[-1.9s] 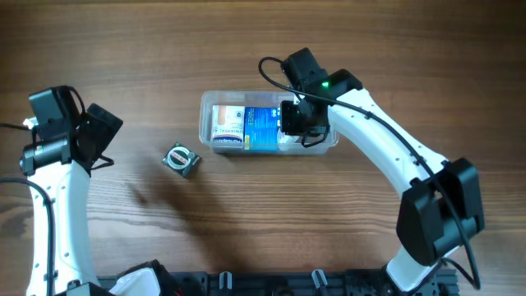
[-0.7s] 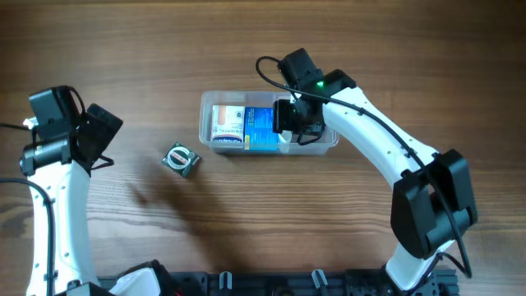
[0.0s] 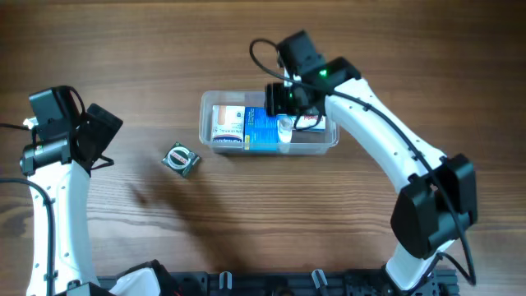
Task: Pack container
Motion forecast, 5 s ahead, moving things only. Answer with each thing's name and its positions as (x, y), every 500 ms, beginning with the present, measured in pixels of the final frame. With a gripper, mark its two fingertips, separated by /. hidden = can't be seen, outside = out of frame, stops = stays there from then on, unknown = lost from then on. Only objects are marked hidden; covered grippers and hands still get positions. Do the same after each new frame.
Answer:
small dark green box with white ring logo: (181, 160) (181, 160) (181, 160) (181, 160) (181, 160) (182, 160) (182, 160) (182, 160) (181, 165) (171, 139) (208, 99)
left gripper: (85, 150)/(110, 125) (83, 146)/(106, 119) (80, 141)/(103, 113) (89, 150)/(118, 118) (156, 168)/(190, 138) (151, 176)/(189, 143) (154, 179)/(191, 147) (158, 181)/(193, 151) (164, 178)/(191, 156) (157, 148)/(179, 128) (194, 107)/(216, 89)
right gripper: (270, 109)/(301, 109) (336, 87)/(367, 91) (403, 66)/(434, 74) stops

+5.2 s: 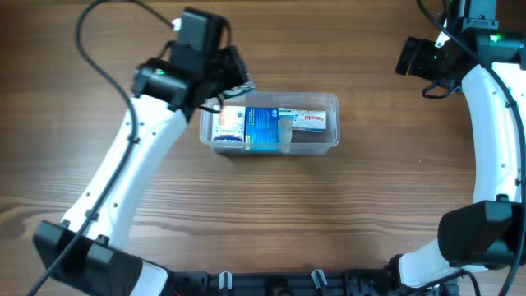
small dark green box with white ring logo: (237, 85) (266, 90) (262, 103) (258, 115) stops
left gripper: (223, 92)/(246, 77) (253, 91)/(279, 88) (249, 104)/(274, 104) (245, 115)/(271, 117) (246, 120)/(272, 122) (245, 120)/(273, 122) (245, 120)/(274, 122) (245, 120)/(275, 123) (202, 105)/(235, 102) (153, 127)/(188, 116) (142, 136)/(184, 118)

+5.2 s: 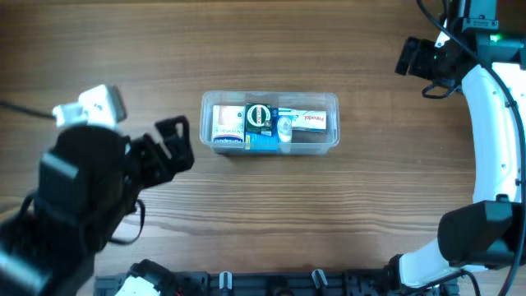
left gripper: (138, 140)/(182, 119) (141, 145)/(183, 131) (144, 151)/(183, 143) (146, 155)/(184, 151) (147, 157)/(186, 154) stops
right gripper: (403, 65)/(434, 73) (403, 65)/(434, 73) (403, 65)/(434, 73) (403, 65)/(434, 73) (403, 65)/(434, 73) (403, 65)/(434, 73) (403, 65)/(434, 73) (422, 101)/(463, 111) (441, 137)/(492, 149) (459, 173)/(521, 187) (421, 163)/(478, 168)

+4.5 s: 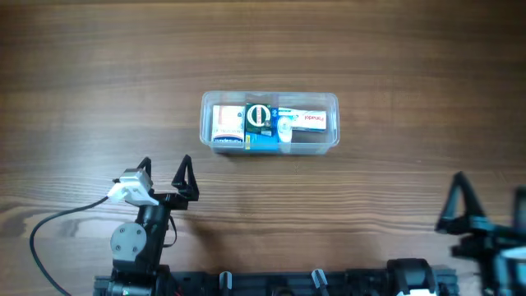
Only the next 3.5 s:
right gripper: (459, 173)/(521, 187) (421, 163)/(478, 168) (383, 154)/(435, 149) (365, 152)/(414, 143) (361, 155)/(408, 146) stops

